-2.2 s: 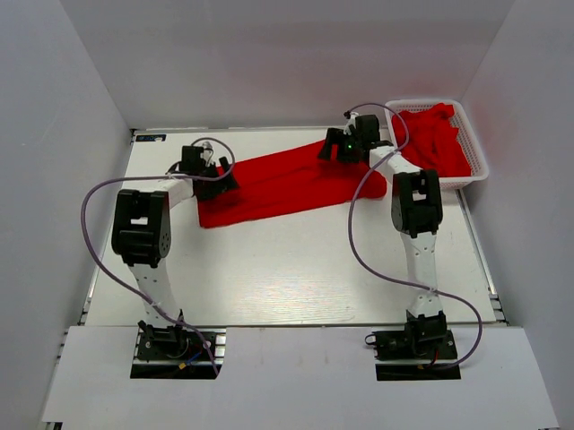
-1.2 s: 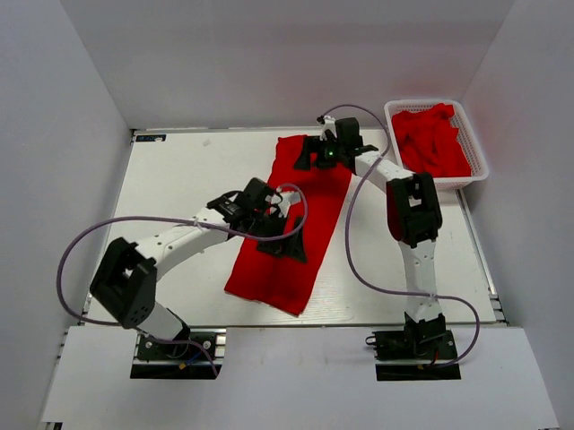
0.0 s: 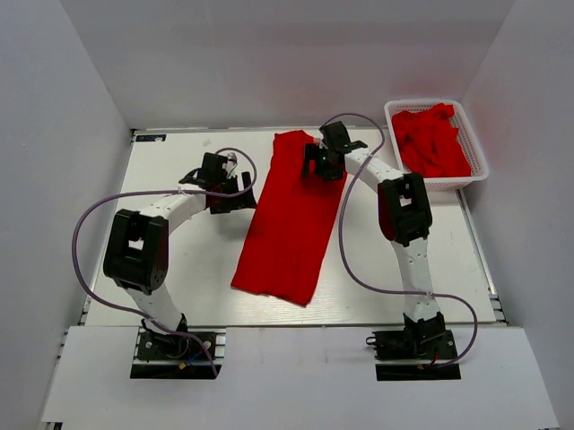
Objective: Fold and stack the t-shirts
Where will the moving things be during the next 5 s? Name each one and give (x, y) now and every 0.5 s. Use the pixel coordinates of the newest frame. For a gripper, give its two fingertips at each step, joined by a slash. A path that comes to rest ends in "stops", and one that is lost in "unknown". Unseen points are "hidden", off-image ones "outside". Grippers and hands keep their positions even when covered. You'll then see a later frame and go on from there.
red t-shirt: (293, 218) (302, 205) (309, 196) stops
robot's left gripper: (232, 210)/(256, 206) (245, 214)/(267, 211) (245, 226)/(267, 223) (240, 243)/(261, 241) (238, 245)/(260, 242) (238, 245)/(260, 242) (237, 245)/(259, 242) (243, 245)/(265, 244) (257, 248)/(279, 250) (264, 250)/(278, 252) (267, 258)/(277, 259)
robot's right gripper: (303, 178)/(325, 180) (317, 156)/(337, 154) (317, 191)/(336, 186) (311, 247)/(328, 244) (307, 249)/(323, 246) (292, 249)/(307, 244) (285, 241)/(301, 235) (319, 237)/(343, 236) (327, 259)/(349, 261) (338, 268)/(339, 268) (341, 270)/(341, 270)

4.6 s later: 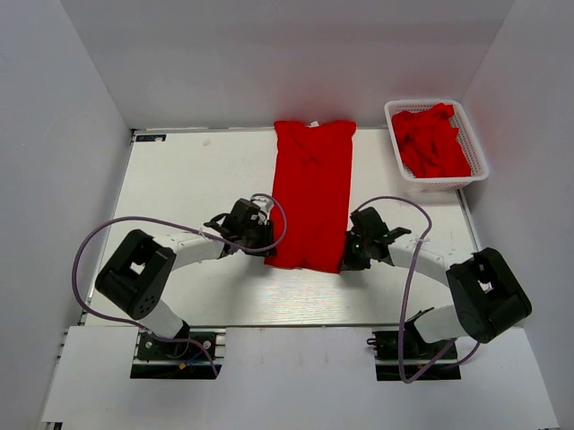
red t-shirt: (310, 194) (310, 196) (310, 201) (309, 204) (311, 192) (311, 181) (311, 175) (310, 173) stops
robot's left gripper: (267, 253)/(276, 254) (267, 260)/(277, 262) (268, 266)/(268, 266) (263, 273)/(263, 273) (272, 245)/(272, 245) (275, 201)/(275, 201) (276, 175)/(276, 175) (278, 173)/(278, 173) (281, 156)/(286, 155) (253, 149)/(275, 145) (262, 200)/(285, 201)
robot's right gripper: (339, 268)/(339, 268) (341, 270)/(341, 270) (342, 271)/(342, 271) (345, 277)/(345, 277) (344, 256)/(344, 256) (346, 215)/(346, 215) (345, 189)/(345, 189) (344, 181)/(344, 181) (337, 159)/(344, 161) (341, 153)/(361, 161) (338, 205)/(359, 210)

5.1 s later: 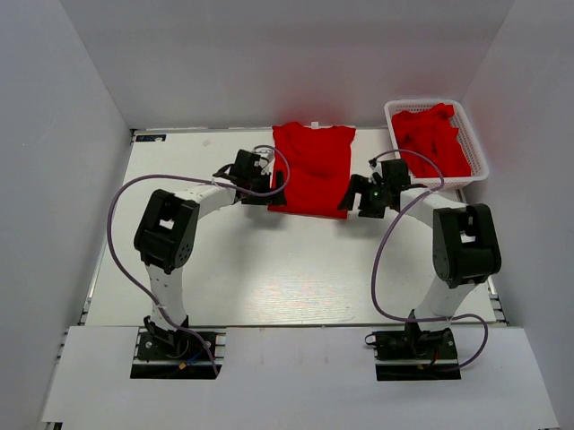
red t-shirt: (311, 170) (311, 170) (311, 183) (312, 197) (311, 197) (310, 190) (309, 184) stops
robot's left gripper: (262, 202)/(285, 203) (264, 202)/(281, 203) (279, 214)/(279, 214) (275, 233)/(275, 233) (279, 197)/(279, 197) (275, 170)/(275, 170) (278, 155)/(278, 155) (266, 141)/(287, 138) (271, 154)/(291, 156) (267, 167)/(288, 172) (282, 171)/(282, 171)
robot's right gripper: (338, 208)/(358, 213) (334, 208)/(350, 212) (341, 222)/(341, 222) (353, 245)/(353, 245) (351, 216)/(351, 216) (349, 186)/(349, 186) (348, 171)/(348, 171) (339, 139)/(353, 149) (345, 150)/(362, 157) (350, 176)/(370, 180) (362, 184)/(385, 187)

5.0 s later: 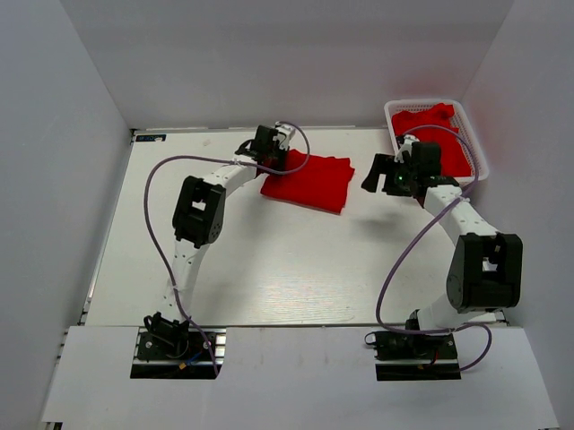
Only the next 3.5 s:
red t-shirt: (308, 181) (254, 168) (205, 155) (186, 152) (174, 150) stops
robot's left gripper: (281, 171)/(281, 171) (230, 161)/(230, 161) (175, 141)/(175, 141) (155, 145)/(155, 145) (143, 145)/(146, 146) (131, 139)/(157, 139) (177, 121)/(204, 120) (256, 213)/(282, 217)
robot's right gripper: (363, 185)/(386, 188) (369, 183)/(394, 187) (371, 177)/(396, 183) (373, 177)/(398, 183) (371, 182)/(396, 188) (369, 185)/(393, 190) (370, 193)/(394, 198) (370, 215)/(393, 222)

